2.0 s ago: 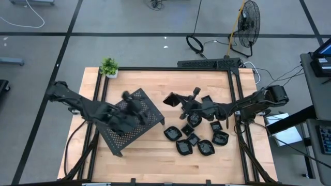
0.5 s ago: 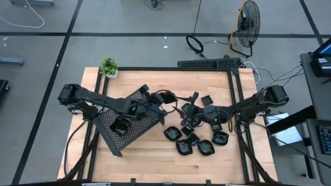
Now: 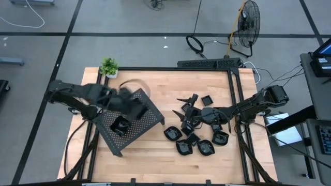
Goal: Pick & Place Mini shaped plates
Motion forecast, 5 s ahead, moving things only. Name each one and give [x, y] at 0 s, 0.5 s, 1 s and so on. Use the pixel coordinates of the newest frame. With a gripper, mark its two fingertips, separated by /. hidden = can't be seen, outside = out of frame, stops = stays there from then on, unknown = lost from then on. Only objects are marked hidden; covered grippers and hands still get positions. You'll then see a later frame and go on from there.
black leaf-shaped plate: [140, 111] [124, 122] [122, 126] stops
robot's left gripper: [131, 108]/[131, 108] [114, 122]/[114, 122] [110, 124]/[111, 125] [110, 121]/[116, 125] [121, 108]/[126, 117] [115, 111]/[121, 118] [116, 114]/[122, 120] [122, 109]/[127, 118] [127, 107]/[131, 115] [126, 101]/[126, 110] [116, 93]/[118, 100]
robot's right gripper: [173, 109]/[177, 99] [173, 109]/[177, 99] [173, 109]/[177, 99] [173, 109]/[177, 99] [173, 109]/[177, 99] [173, 109]/[177, 99] [173, 109]/[177, 99] [173, 109]/[177, 99] [173, 107]/[177, 98] [183, 105]/[187, 96] [203, 99]/[209, 94]

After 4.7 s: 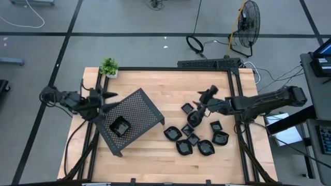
small black square plate: [207, 100] [207, 100] [207, 100] [204, 99] [200, 96] [193, 95] [172, 100] [147, 106] [143, 105] [147, 107] [151, 108]
robot's right gripper: [193, 100]/[198, 92] [207, 99]/[214, 94] [207, 101]/[214, 98] [209, 101]/[212, 99] [206, 98]/[206, 97] [196, 90]/[196, 90] [176, 98]/[176, 98] [149, 99]/[149, 99] [146, 100]/[146, 99] [153, 106]/[154, 102] [172, 113]/[172, 108]

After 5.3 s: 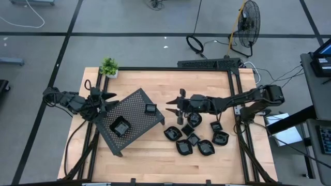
small black square plate: [151, 108] [151, 108] [144, 110] stops
robot's right gripper: [166, 109]/[166, 104] [158, 106]/[158, 106] [150, 106]/[150, 106] [152, 111]/[152, 111] [151, 112]/[151, 112] [150, 113]/[150, 113] [152, 103]/[152, 103] [175, 111]/[175, 109] [189, 105]/[191, 101] [189, 106]/[192, 103] [187, 108]/[189, 105]

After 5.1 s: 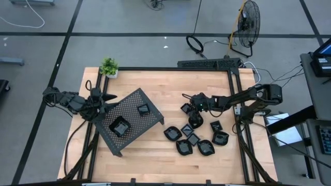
small black square plate: [186, 108] [185, 110] [171, 109] [156, 108] [151, 109] [148, 110] [145, 112] stops
robot's right gripper: [187, 108]/[189, 105] [187, 106]/[187, 105] [178, 99]/[178, 99] [160, 102]/[160, 102] [145, 104]/[145, 104] [145, 108]/[145, 105] [148, 112]/[148, 106] [182, 124]/[182, 119] [206, 125]/[208, 122] [219, 122]/[222, 119] [219, 122]/[221, 120]

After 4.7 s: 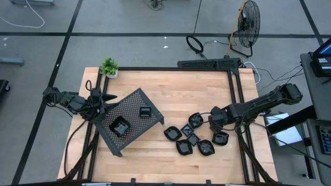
small black square plate: [216, 126] [216, 127] [216, 128] [206, 126] [187, 124] [167, 125] [150, 119] [146, 116] [146, 114] [145, 112] [145, 111]
robot's right gripper: [218, 122]/[221, 119] [219, 122]/[221, 120] [218, 123]/[219, 122] [210, 119]/[210, 119] [189, 123]/[189, 123] [169, 119]/[169, 119] [148, 111]/[148, 111] [147, 112]/[147, 112] [147, 107]/[147, 107] stops

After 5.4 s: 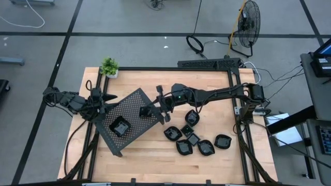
small black square plate: [145, 111] [147, 99] [147, 99] [147, 99] [147, 99] [148, 100] [149, 103] [150, 104] [151, 104] [151, 105] [149, 109]
robot's right gripper: [148, 108]/[147, 105] [151, 108]/[149, 102] [156, 96]/[156, 90] [157, 87]/[158, 82] [151, 96]/[153, 90] [151, 99]/[152, 93] [149, 100]/[150, 95] [149, 103]/[149, 99] stops

